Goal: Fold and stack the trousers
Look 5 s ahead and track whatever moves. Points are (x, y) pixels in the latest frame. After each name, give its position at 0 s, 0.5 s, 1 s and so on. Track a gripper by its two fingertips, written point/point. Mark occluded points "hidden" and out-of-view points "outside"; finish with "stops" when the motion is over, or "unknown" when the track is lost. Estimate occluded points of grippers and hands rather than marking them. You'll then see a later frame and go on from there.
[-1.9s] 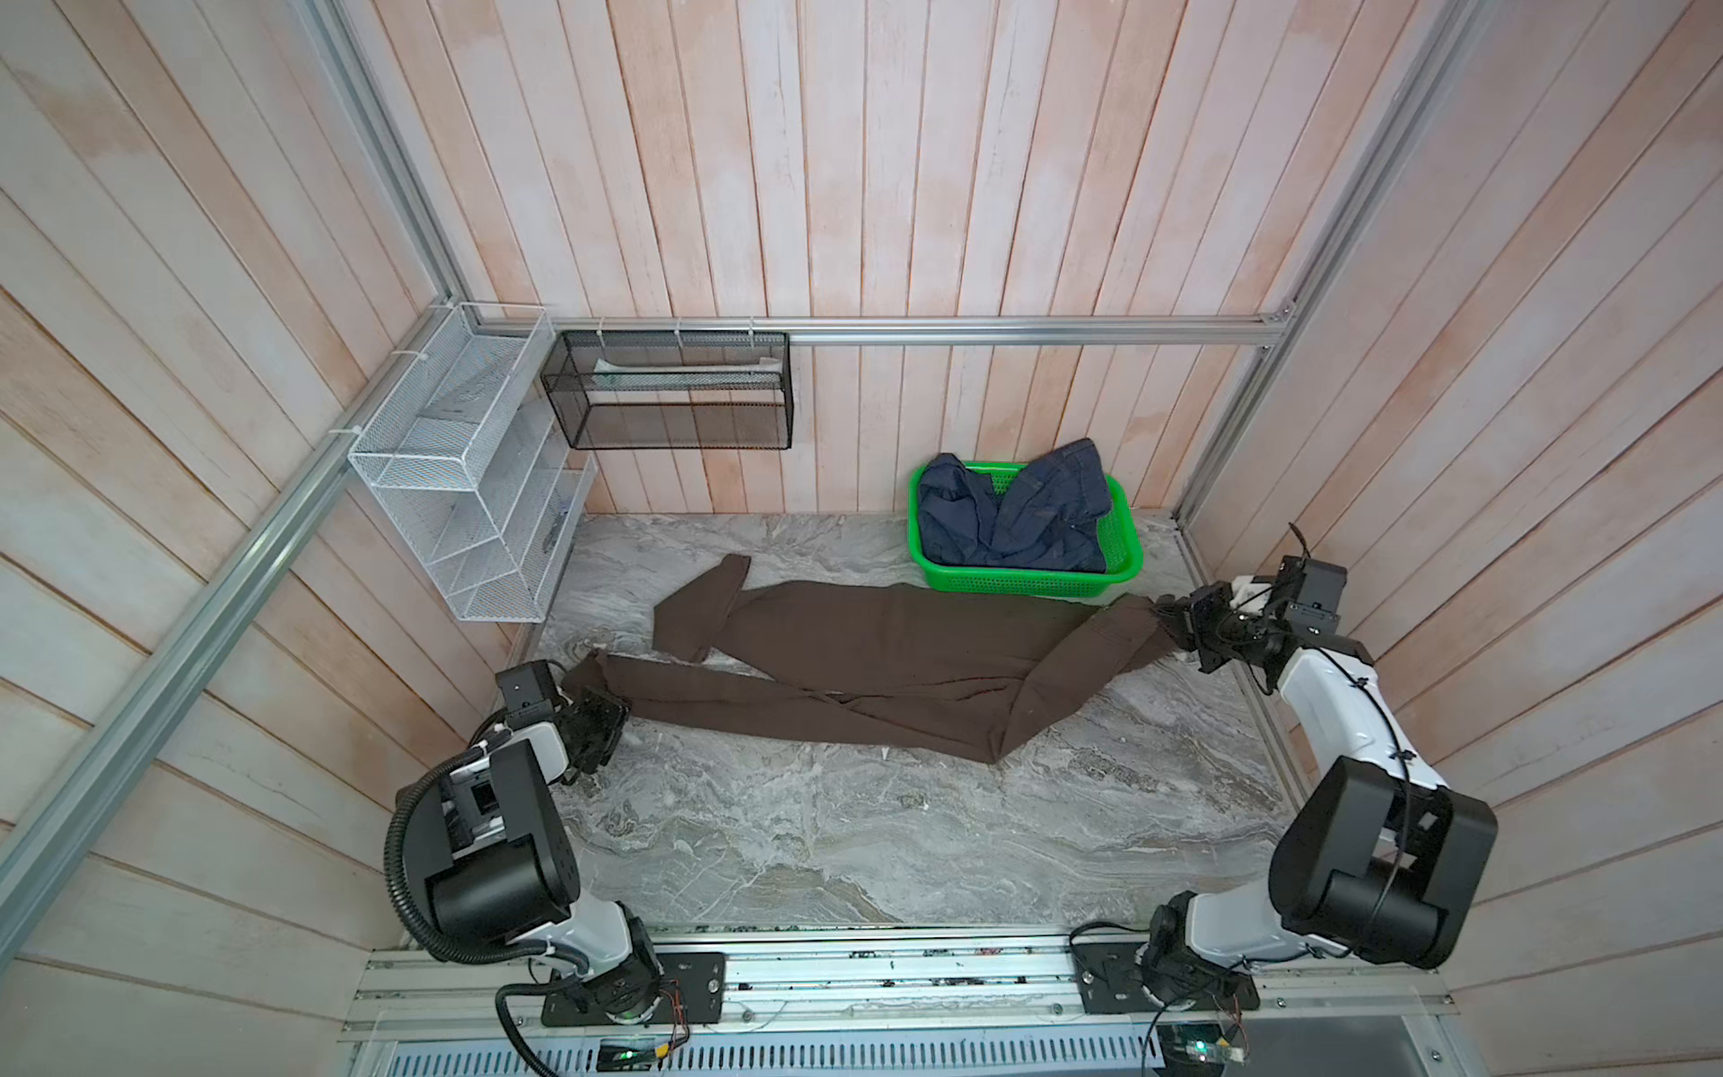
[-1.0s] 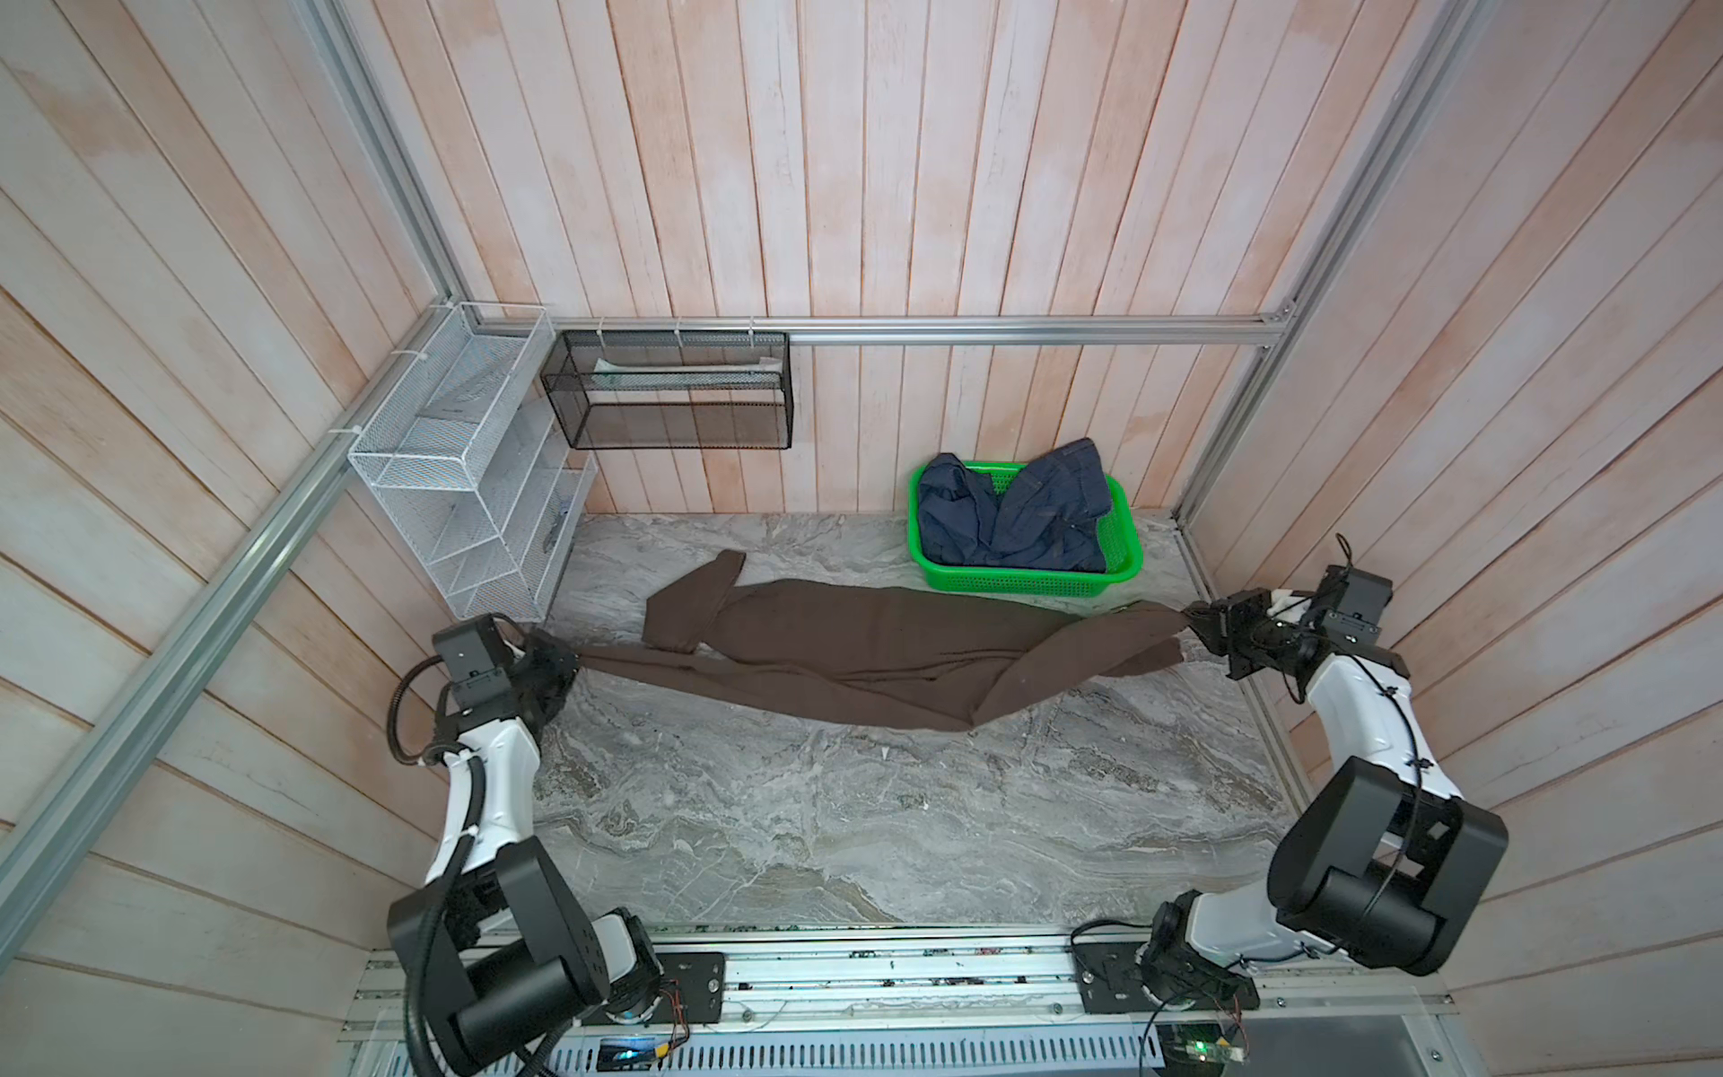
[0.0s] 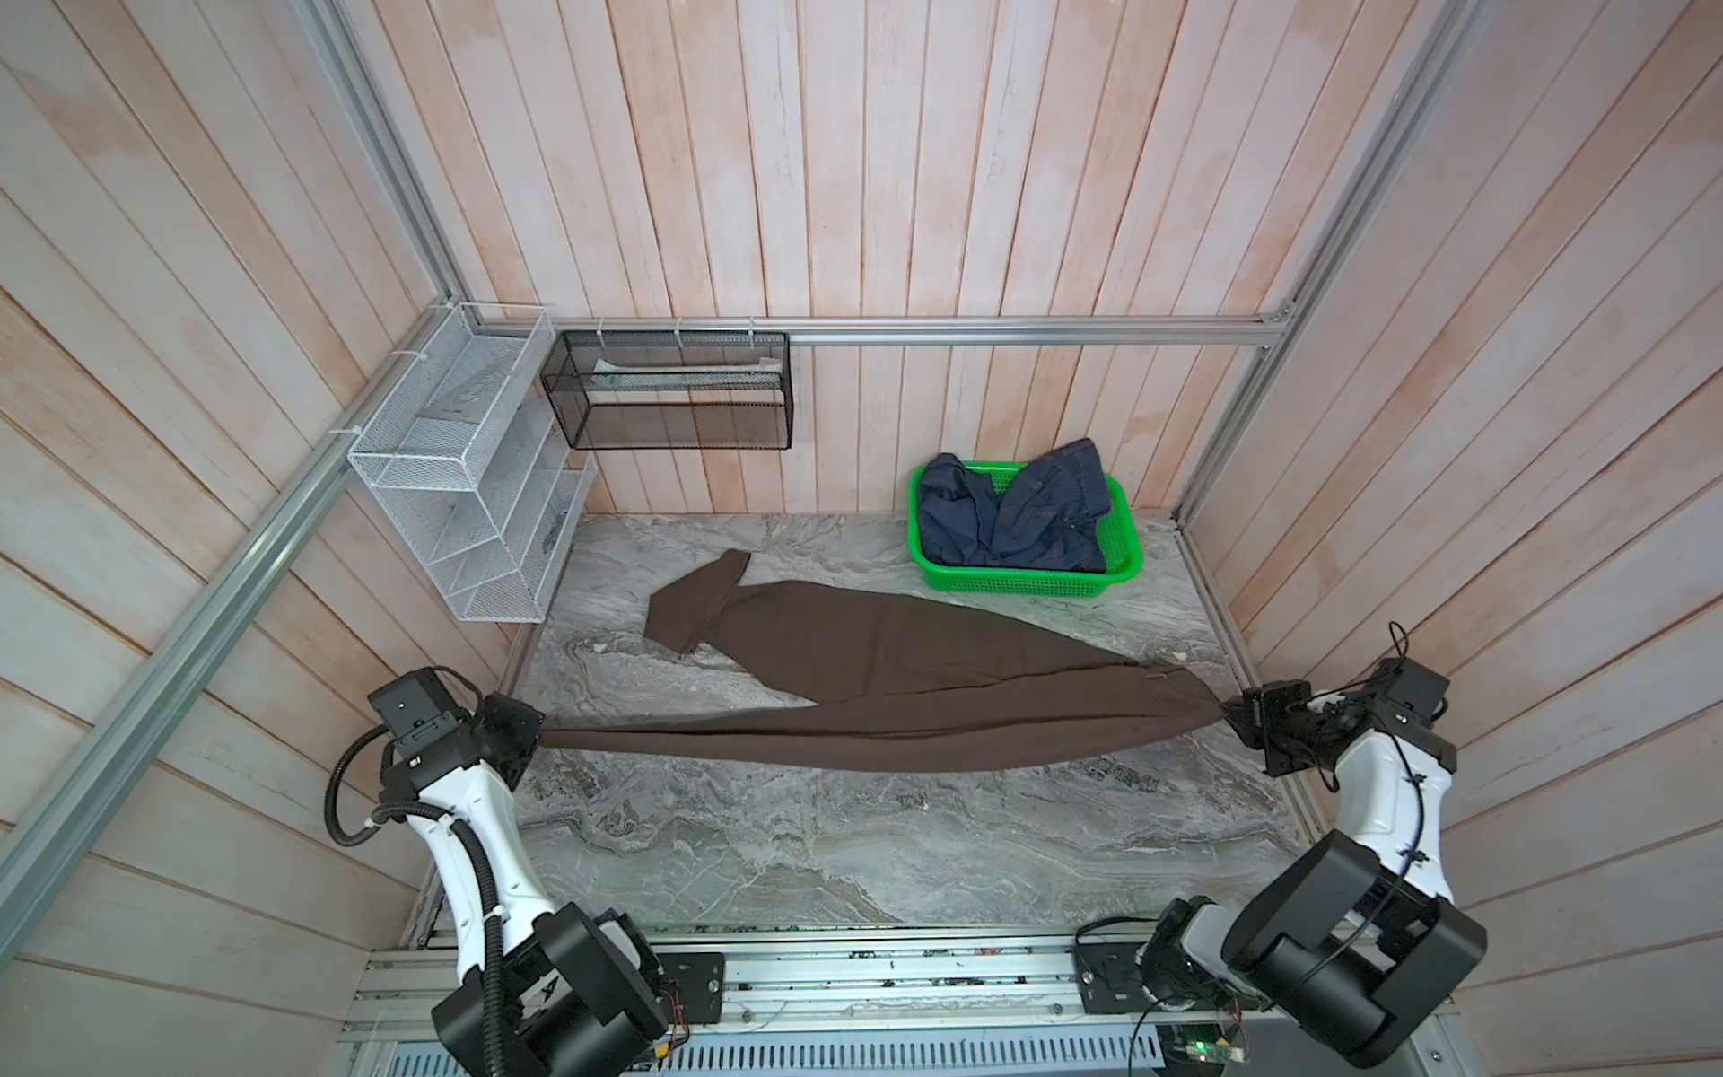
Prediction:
brown trousers: (896, 681) (902, 702) (907, 723) (909, 736) (908, 737) (909, 736) (939, 727) (982, 720) (991, 722) (995, 722) (1012, 717)
robot's left gripper: (529, 729)/(530, 728) (530, 760)/(530, 760) (522, 776)/(531, 761) (518, 781)/(539, 742) (519, 767)/(543, 723) (524, 764)/(548, 720) (535, 755)/(560, 713) (564, 763)/(589, 723) (630, 785)/(657, 750) (646, 770)/(651, 765) (720, 640)/(720, 639)
robot's right gripper: (1224, 707)/(1225, 708) (1231, 761)/(1231, 762) (1227, 797)/(1227, 798) (1229, 773)/(1240, 802) (1080, 687)/(1095, 705) (924, 741)/(939, 748) (993, 706)/(1005, 715) (1054, 708)/(1069, 720) (1051, 697)/(1069, 712) (1050, 688)/(1067, 703) (1051, 681)/(1068, 696)

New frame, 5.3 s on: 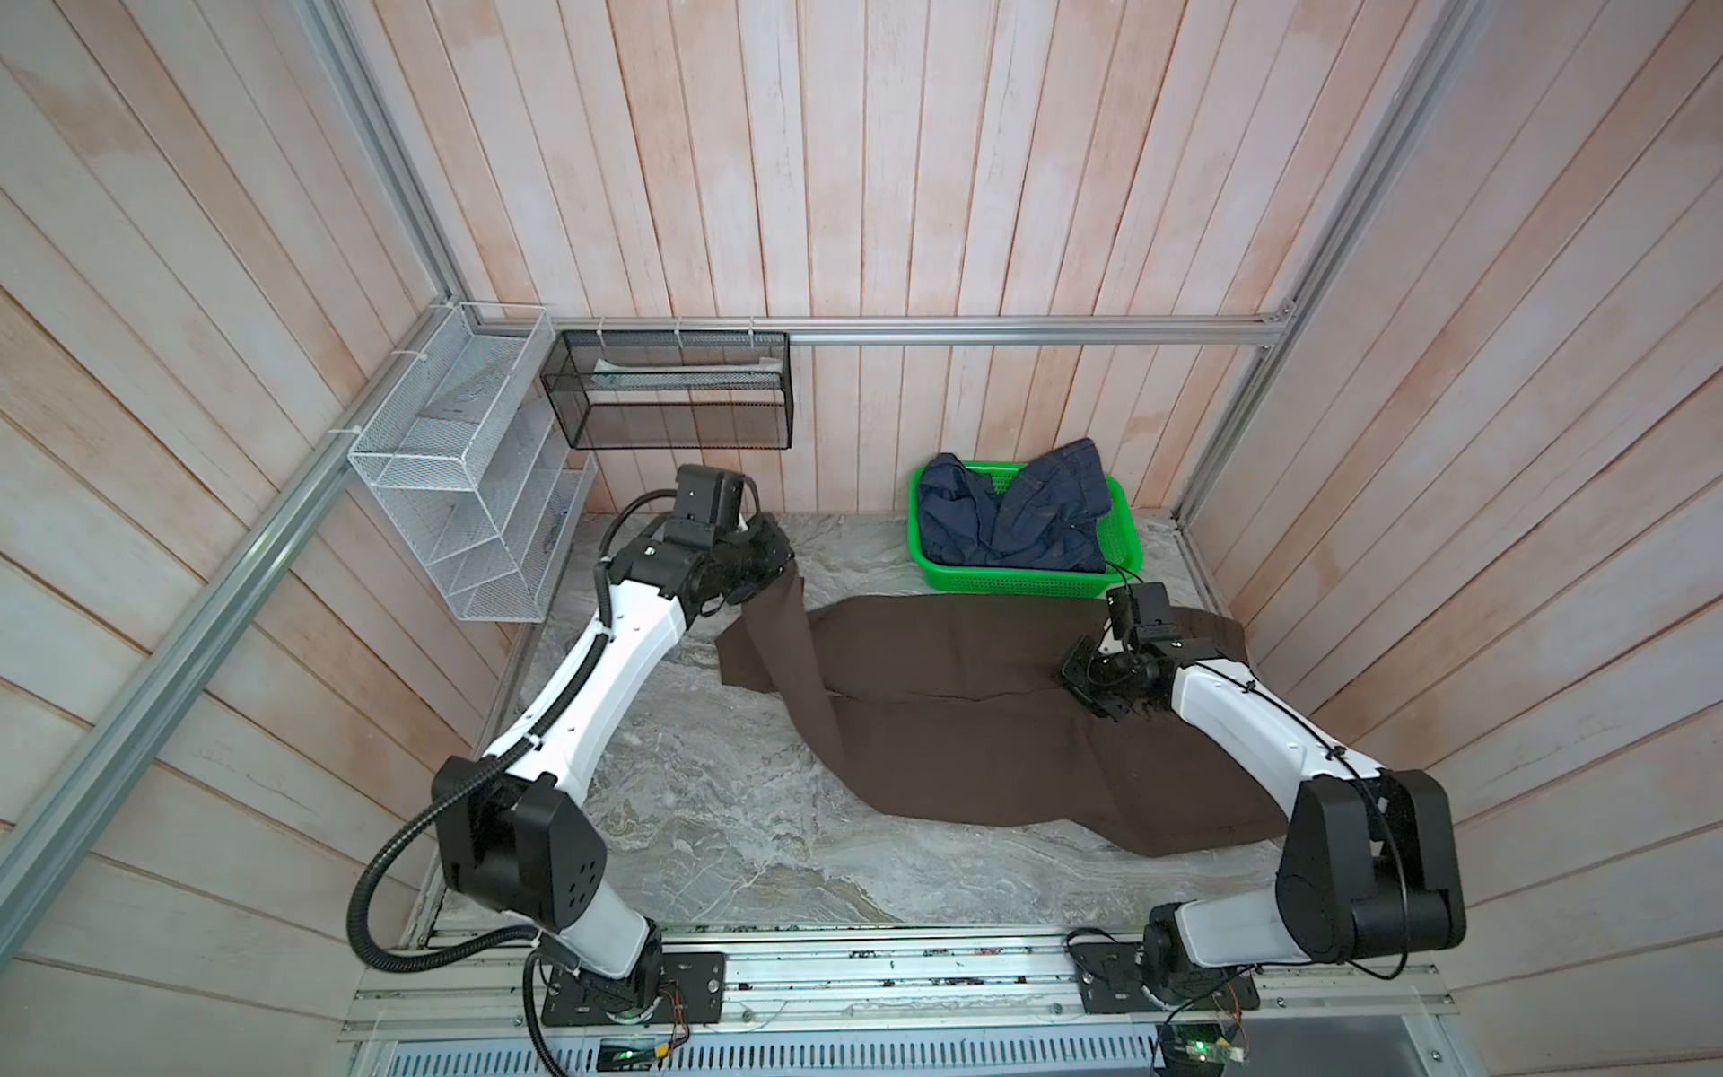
brown trousers: (1031, 711) (1042, 708) (1040, 708) (1039, 708) (1039, 708) (1044, 710) (1055, 712) (1067, 718) (1056, 712) stops
robot's left gripper: (787, 554)/(787, 554) (826, 512)/(826, 511) (795, 546)/(817, 526) (723, 648)/(742, 625) (649, 652)/(673, 620) (657, 668)/(682, 637) (759, 674)/(786, 650) (841, 674)/(868, 655) (900, 655)/(926, 646) (909, 663)/(936, 662) (934, 646)/(941, 646)
robot's right gripper: (1052, 676)/(1070, 691) (1056, 676)/(1075, 691) (1054, 677)/(1073, 692) (893, 639)/(920, 640) (802, 609)/(837, 601) (833, 619)/(834, 619) (911, 601)/(911, 601) (959, 641)/(965, 643) (963, 637)/(964, 638) stops

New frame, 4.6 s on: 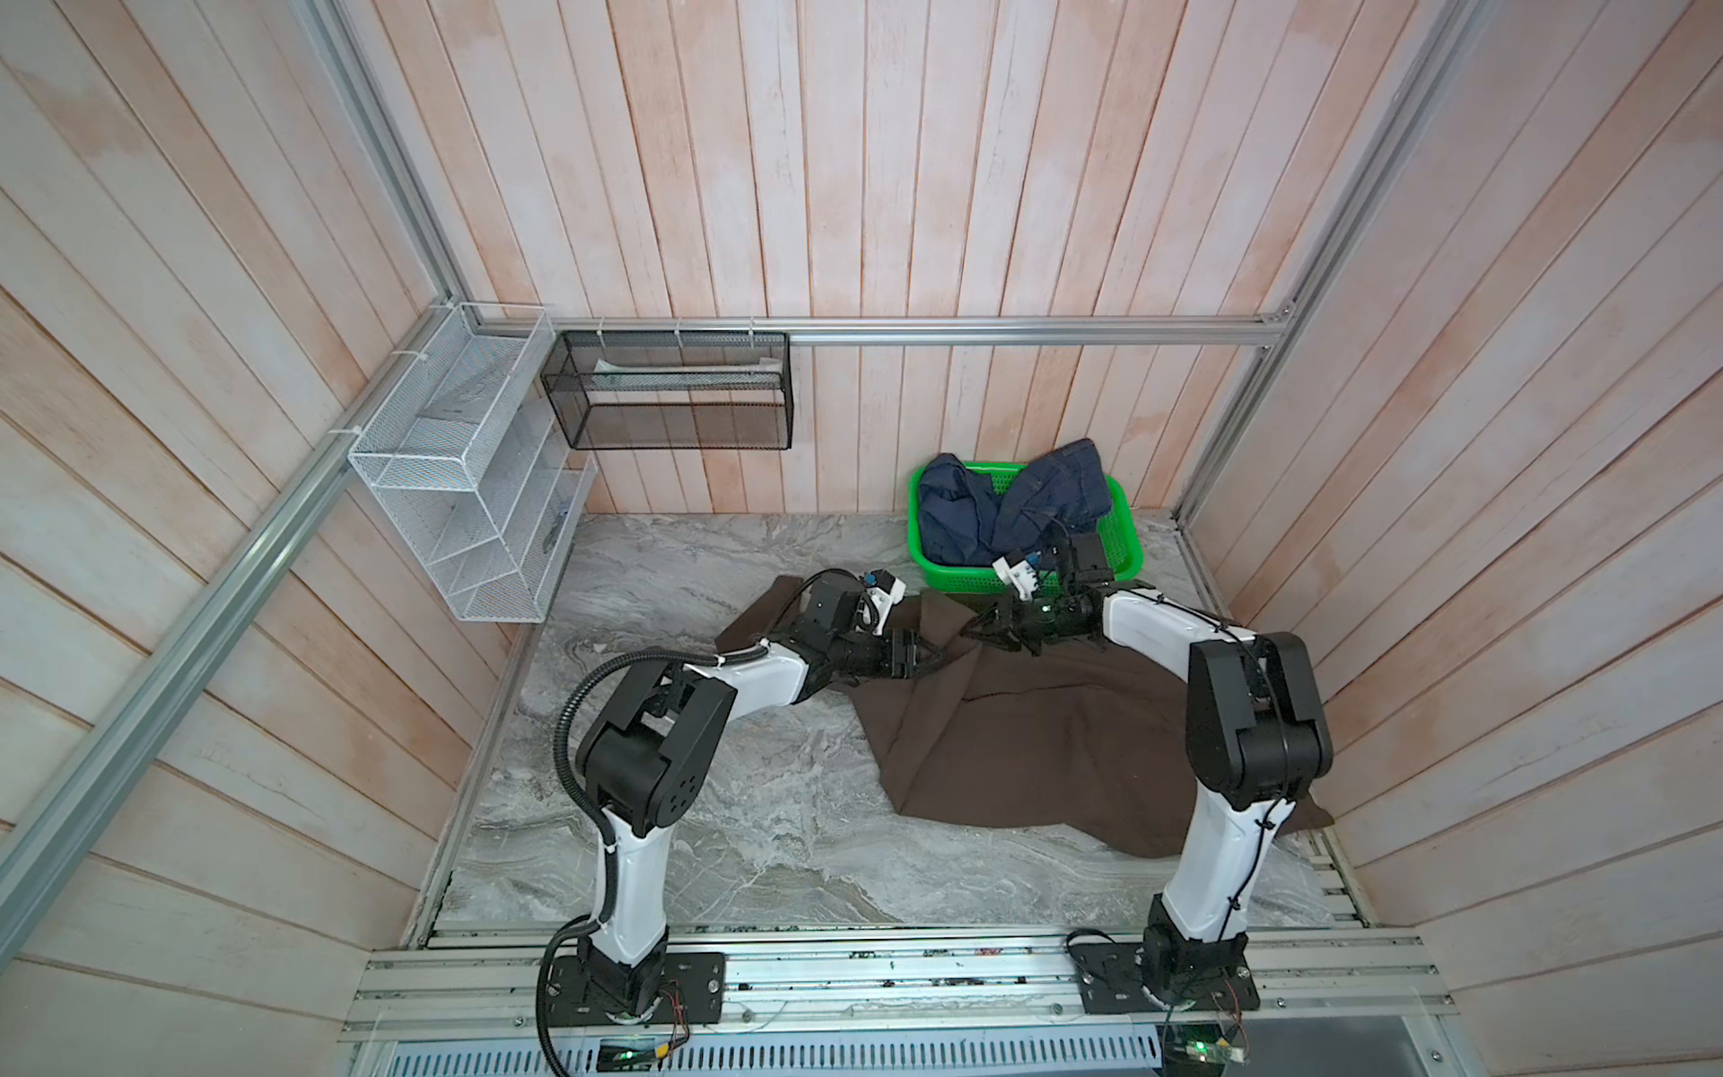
brown trousers: (1053, 711) (1047, 711) (1039, 711) (1017, 715) (1008, 714) (996, 718) (989, 731) (992, 731) (1007, 727) (1002, 728) (975, 733)
robot's left gripper: (915, 655)/(942, 655) (934, 649)/(934, 649) (783, 589)/(783, 589) (641, 702)/(642, 701) (600, 714)/(601, 713) (564, 737)/(566, 736) (574, 758)/(575, 757) (600, 759)/(601, 759) (870, 754)/(871, 754) (676, 719)/(677, 719) (599, 766)/(627, 754)
robot's right gripper: (961, 631)/(961, 631) (958, 626)/(961, 629) (984, 599)/(1008, 612) (1081, 694)/(1113, 716) (1120, 732)/(1147, 756) (1131, 747)/(1158, 771) (1133, 748)/(1163, 774) (1128, 731)/(1159, 757) (1120, 715)/(1150, 741) stops

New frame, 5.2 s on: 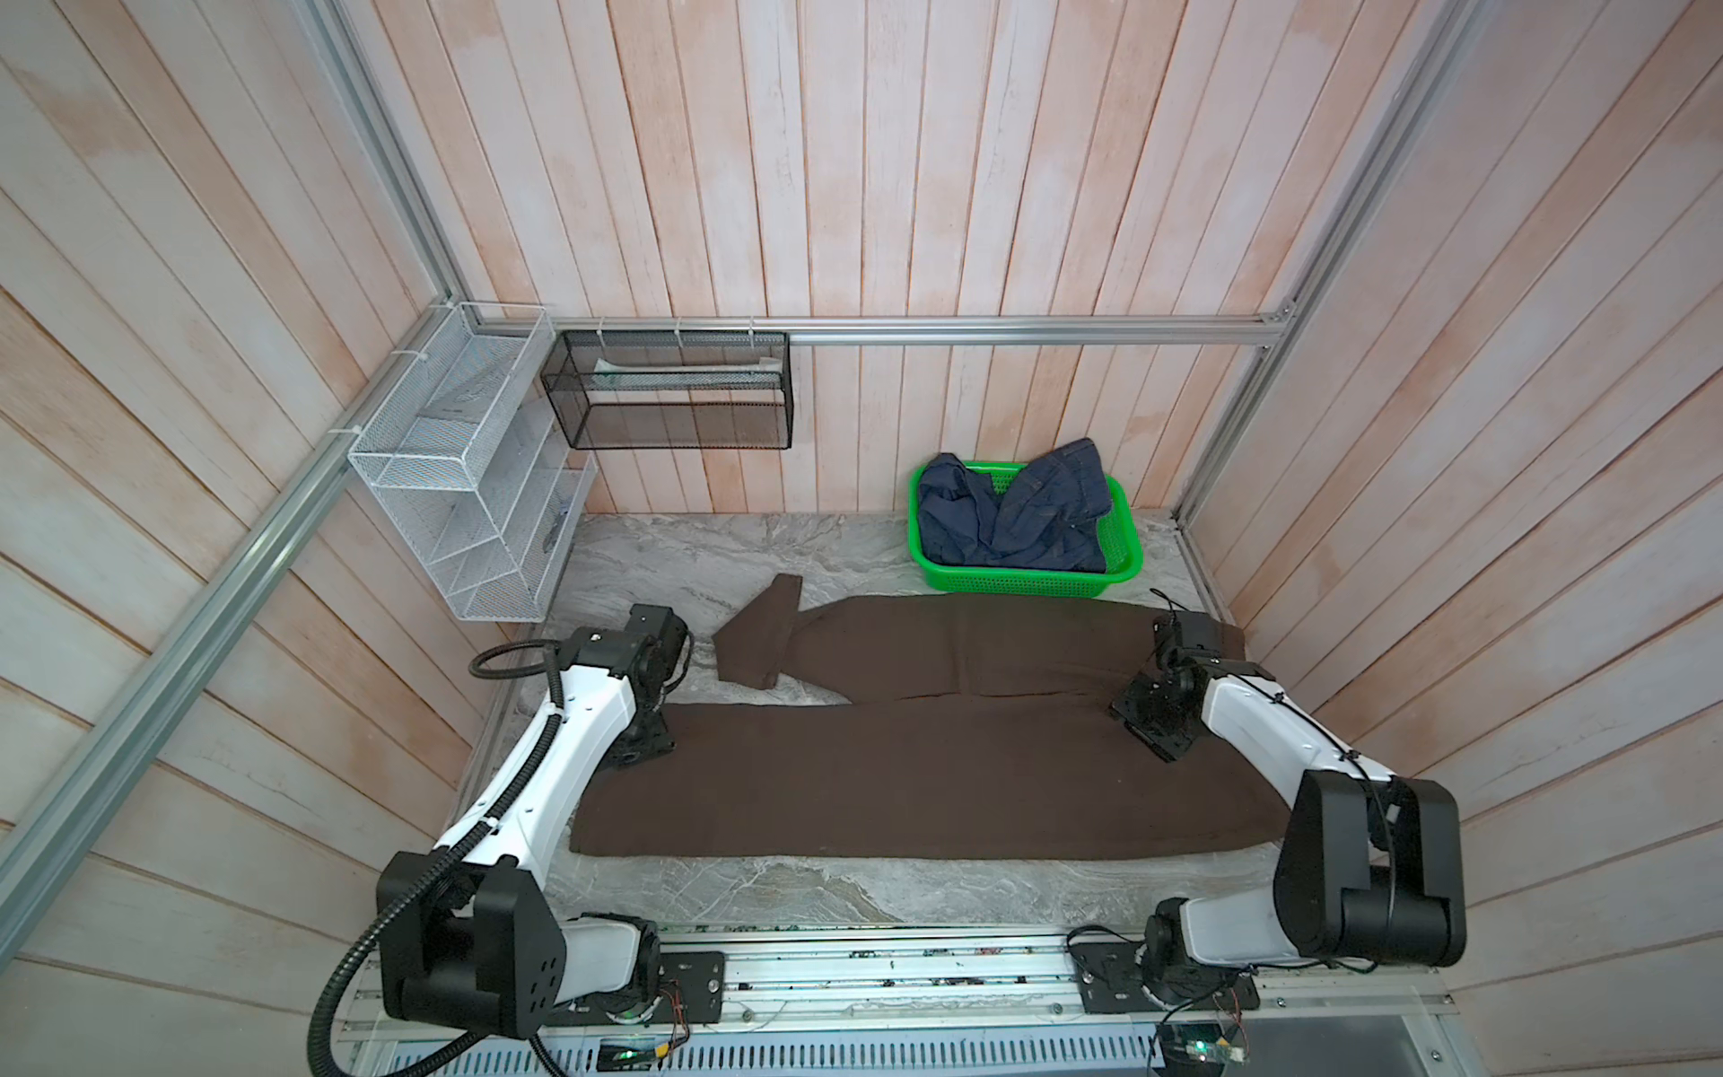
robot's left gripper: (579, 774)/(636, 753) (713, 739)/(751, 726) (704, 788)/(737, 769) (712, 721)/(754, 702) (764, 646)/(802, 643) (763, 636)/(769, 636) (696, 575)/(698, 575) (690, 592)/(691, 592) (739, 576)/(740, 575) (823, 612)/(823, 611) (848, 673)/(881, 646)
robot's right gripper: (1116, 716)/(1146, 741) (1052, 704)/(1083, 723) (1026, 744)/(1057, 762) (1030, 757)/(1061, 775) (1022, 719)/(1053, 736) (1016, 715)/(1046, 732) (1012, 714)/(1042, 732) (1010, 714)/(1040, 731) (980, 682)/(1008, 694) (873, 675)/(894, 656) (929, 677)/(957, 658)

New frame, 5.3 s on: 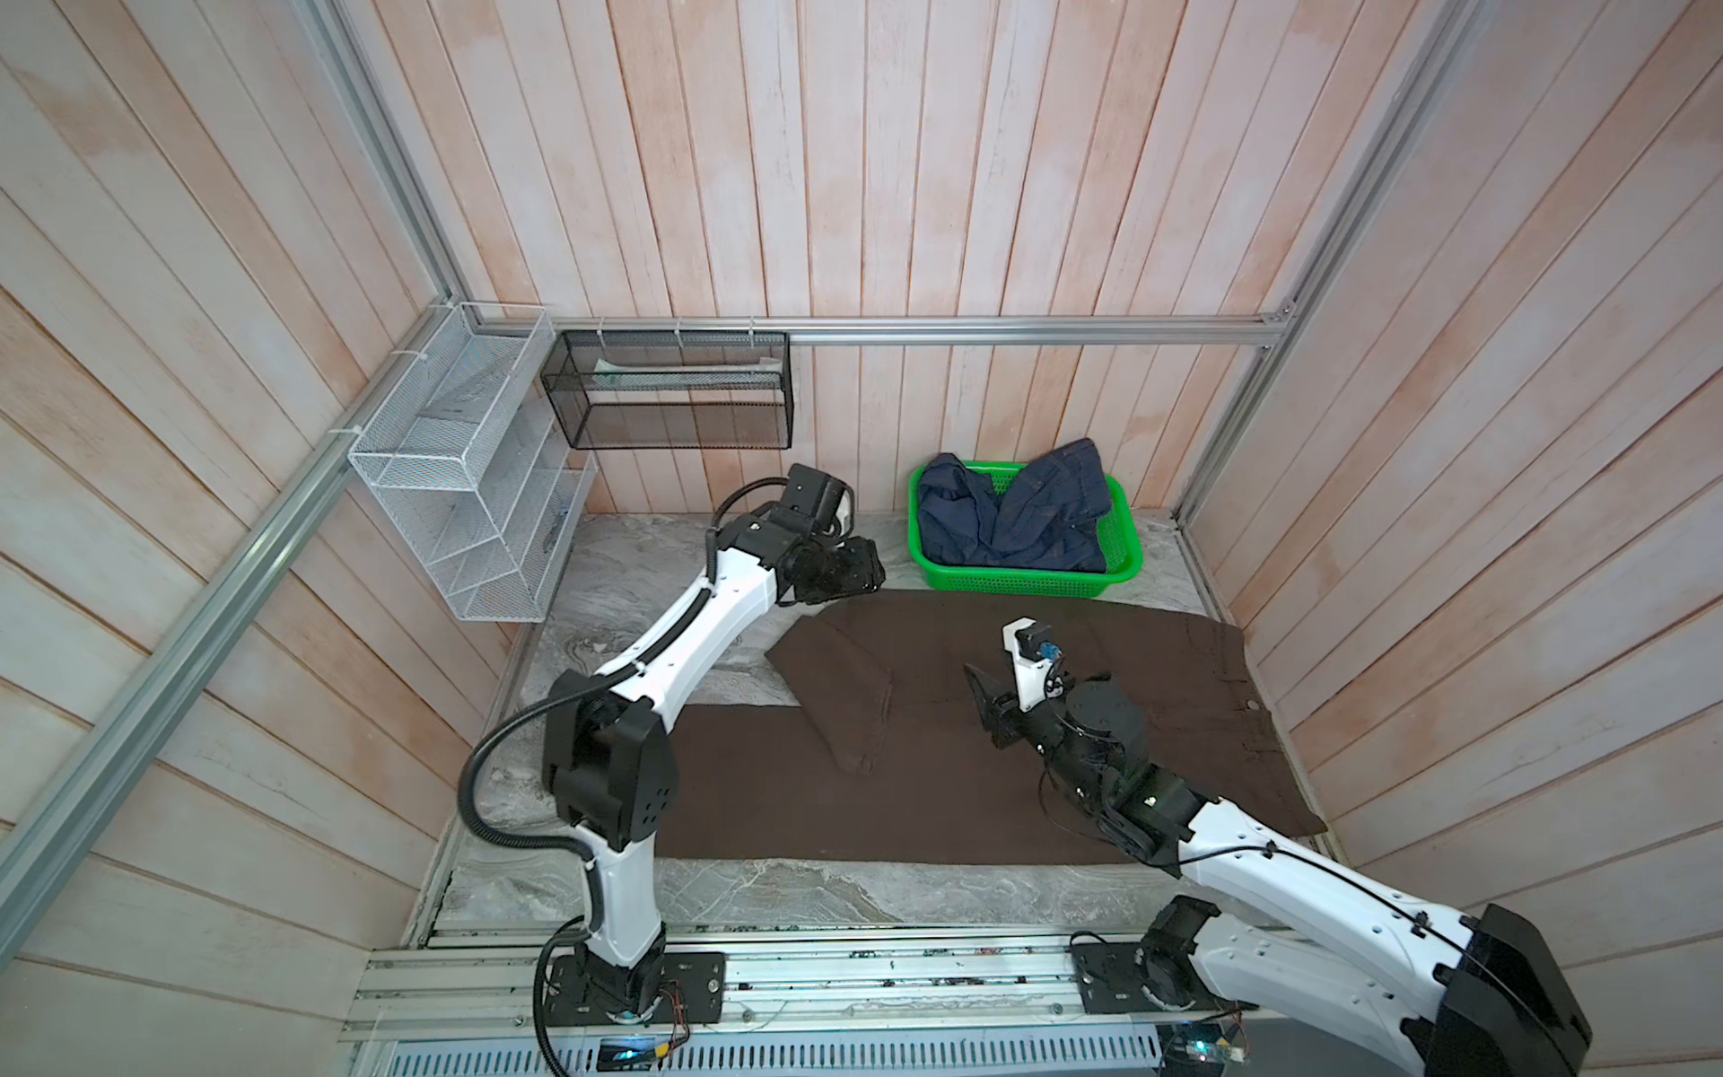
robot's left gripper: (847, 586)/(885, 578) (874, 671)/(912, 693) (867, 673)/(877, 680) (776, 619)/(776, 619) (633, 747)/(649, 723) (673, 742)/(702, 712) (702, 702)/(740, 690) (688, 703)/(720, 694) (713, 720)/(723, 716) (708, 714)/(711, 713) (657, 588)/(661, 587)

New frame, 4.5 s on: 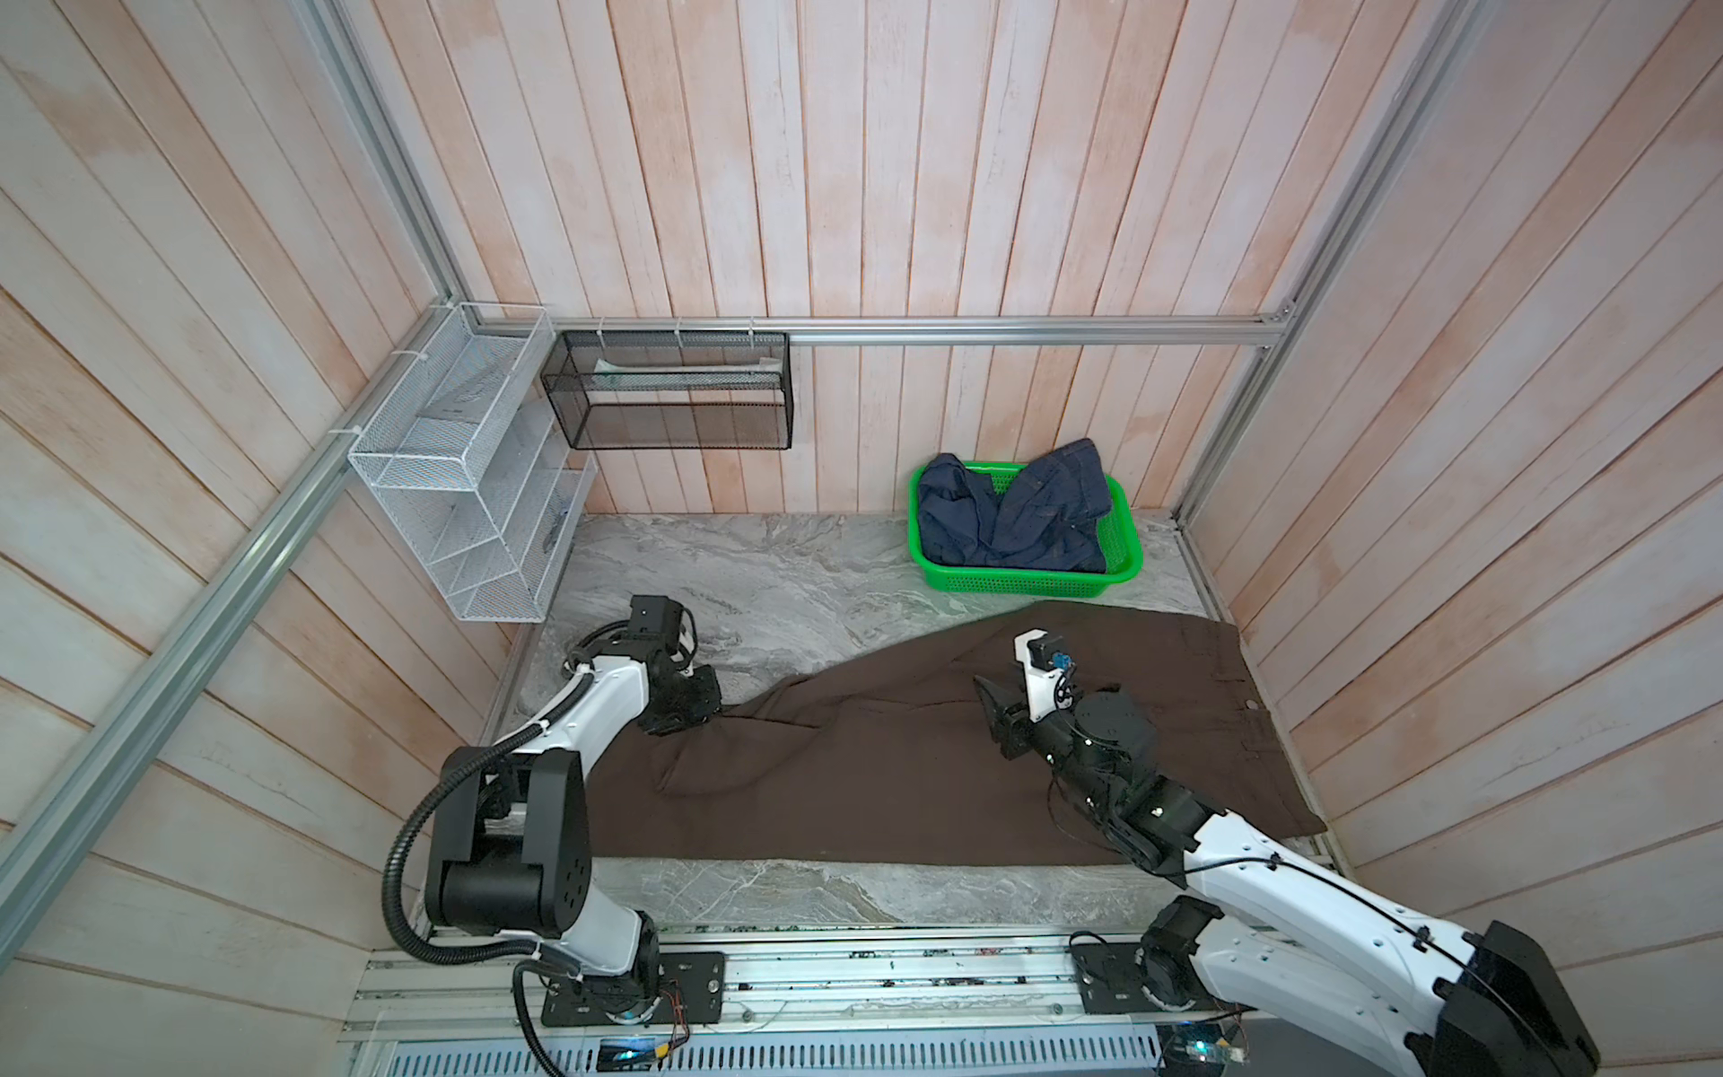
robot's left gripper: (708, 714)/(711, 713) (657, 588)/(661, 587) (640, 554)/(643, 553) (638, 549)/(653, 539) (619, 565)/(647, 545) (629, 632)/(652, 611) (651, 628)/(668, 610) (667, 606)/(682, 591) (683, 602)/(683, 602) (698, 557)/(699, 557) (773, 567)/(774, 567)
robot's right gripper: (975, 678)/(1005, 665) (970, 664)/(1001, 652) (981, 628)/(1010, 625) (964, 624)/(987, 627) (908, 626)/(930, 627) (903, 634)/(923, 634) (919, 628)/(936, 629) stops

